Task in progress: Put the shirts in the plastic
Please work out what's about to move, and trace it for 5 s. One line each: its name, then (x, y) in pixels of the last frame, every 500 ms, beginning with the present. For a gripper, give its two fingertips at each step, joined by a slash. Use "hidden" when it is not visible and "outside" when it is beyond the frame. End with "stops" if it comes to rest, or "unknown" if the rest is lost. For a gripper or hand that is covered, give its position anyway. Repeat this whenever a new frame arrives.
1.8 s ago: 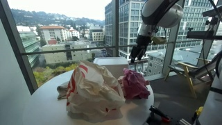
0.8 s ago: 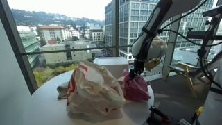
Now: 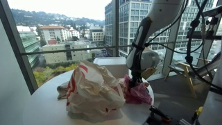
pink shirt: (137, 92) (136, 83) (135, 74) (134, 62) (132, 46) (129, 35) (126, 25) (123, 13) (119, 1) (110, 3) (104, 12)
pale peach shirt: (125, 87) (124, 81) (123, 76) (122, 66) (120, 50) (116, 40) (112, 29) (107, 18) (99, 6) (85, 10) (82, 19)
dark navy shirt: hidden hidden hidden (132, 81) (130, 73) (128, 66) (125, 59) (122, 49) (121, 38) (110, 44) (106, 55)
gripper: (137, 86)/(133, 90) (135, 86)/(133, 88) (135, 75)/(134, 76) (133, 57)/(132, 57) (132, 40)/(131, 41) (132, 31)/(130, 31) (129, 24)/(127, 25) (123, 3)/(121, 3) outside outside outside

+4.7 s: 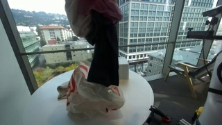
pink shirt: (104, 5) (103, 19) (98, 24) (95, 29) (100, 39) (107, 50) (114, 57) (122, 70) (122, 77) (119, 82) (116, 87)
pale peach shirt: (80, 15) (84, 24) (78, 29) (73, 33) (81, 44) (93, 55) (100, 62) (107, 72) (106, 78) (104, 83) (102, 88)
dark navy shirt: (104, 50) (108, 58) (104, 63) (100, 67) (102, 71) (106, 76) (111, 79) (116, 85) (116, 88) (115, 89) (114, 90)
gripper: outside (100, 7)/(98, 8) (93, 13)/(92, 14) (90, 16)/(88, 16) (95, 35)/(94, 36) (104, 43)/(103, 44) (116, 51)/(115, 52) (122, 67)/(121, 68) (116, 71)/(115, 72) (113, 78)/(112, 80) (109, 82)/(109, 84)

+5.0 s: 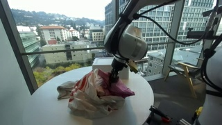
pink shirt: (116, 87) (113, 87) (105, 88) (99, 88) (96, 97) (92, 99) (92, 98) (92, 97) stops
pale peach shirt: (102, 88) (99, 89) (91, 90) (86, 90) (83, 96) (81, 97) stops
dark navy shirt: (114, 90) (113, 90) (108, 89) (104, 89) (103, 90) (101, 92) (102, 90) (102, 89) stops
white and red plastic bag: (94, 95) (93, 95) (87, 96) (81, 96) stops
grey-beige cloth: (70, 90) (70, 90) (69, 89) (65, 88) stops
gripper: (109, 82)/(109, 84) (107, 84)/(107, 86) (99, 84)/(98, 86) (92, 84)/(92, 86) (88, 96)/(88, 98) (86, 101)/(86, 103) (88, 91)/(88, 99) (101, 84)/(100, 92) (111, 97)/(113, 106) (105, 101)/(110, 112) (99, 104)/(103, 116)

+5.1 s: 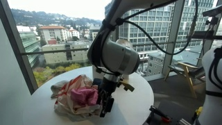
pink shirt: (90, 97) (90, 97) (90, 97) (91, 97) (94, 95) (96, 94) (97, 93) (95, 93) (97, 93) (102, 95) (107, 97)
white and red plastic bag: (79, 97) (79, 97) (79, 97) (80, 97) (82, 98) (84, 99) (88, 100) (93, 100) (96, 96) (102, 100) (105, 103)
gripper: (98, 104)/(102, 116) (95, 106)/(97, 118) (94, 105)/(96, 117) (95, 107)/(97, 117) (97, 110)/(97, 112) (107, 110)/(107, 111) (111, 95)/(111, 96) (112, 85)/(112, 84) (110, 74)/(110, 73) (121, 77)/(121, 77) (138, 94)/(138, 94)

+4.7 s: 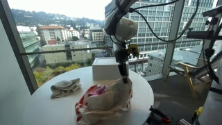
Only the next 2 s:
pink shirt: (103, 96) (108, 97) (113, 97) (115, 98) (115, 98)
white and red plastic bag: (104, 102) (106, 104) (109, 106) stops
gripper: (127, 83)/(127, 83) (140, 98)/(140, 99) (139, 99)/(139, 100) (128, 87)/(128, 90) (122, 82)/(122, 86)

